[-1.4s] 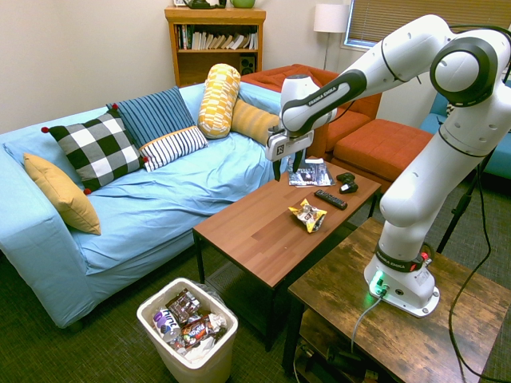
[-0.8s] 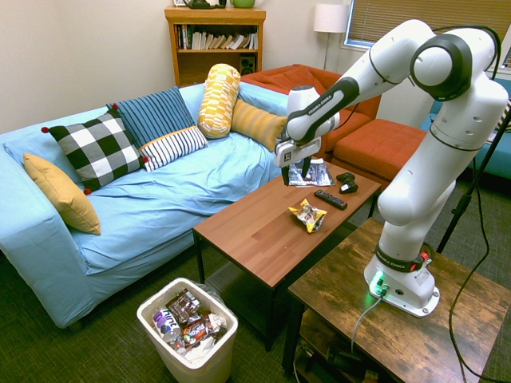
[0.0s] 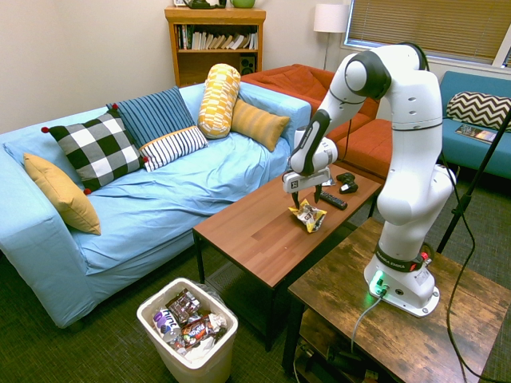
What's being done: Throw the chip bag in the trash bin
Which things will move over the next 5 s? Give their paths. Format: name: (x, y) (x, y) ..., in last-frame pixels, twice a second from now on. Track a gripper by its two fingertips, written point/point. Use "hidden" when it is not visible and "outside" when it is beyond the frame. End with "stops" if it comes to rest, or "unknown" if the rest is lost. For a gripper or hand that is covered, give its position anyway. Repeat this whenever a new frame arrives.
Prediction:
yellow chip bag: (308, 215) (308, 217) (306, 218) (302, 219) (301, 217) (294, 212) (268, 204) (234, 216) (194, 266) (197, 301) (201, 303)
robot gripper: (299, 209)/(316, 203) (295, 215)/(312, 209) (292, 218)/(309, 213) (294, 219)/(305, 215) (296, 216)/(301, 214) (290, 210)/(293, 209) (262, 200)/(265, 199) (228, 211)/(231, 209) (187, 262)/(191, 259) (189, 296)/(194, 293) (189, 298)/(196, 293)

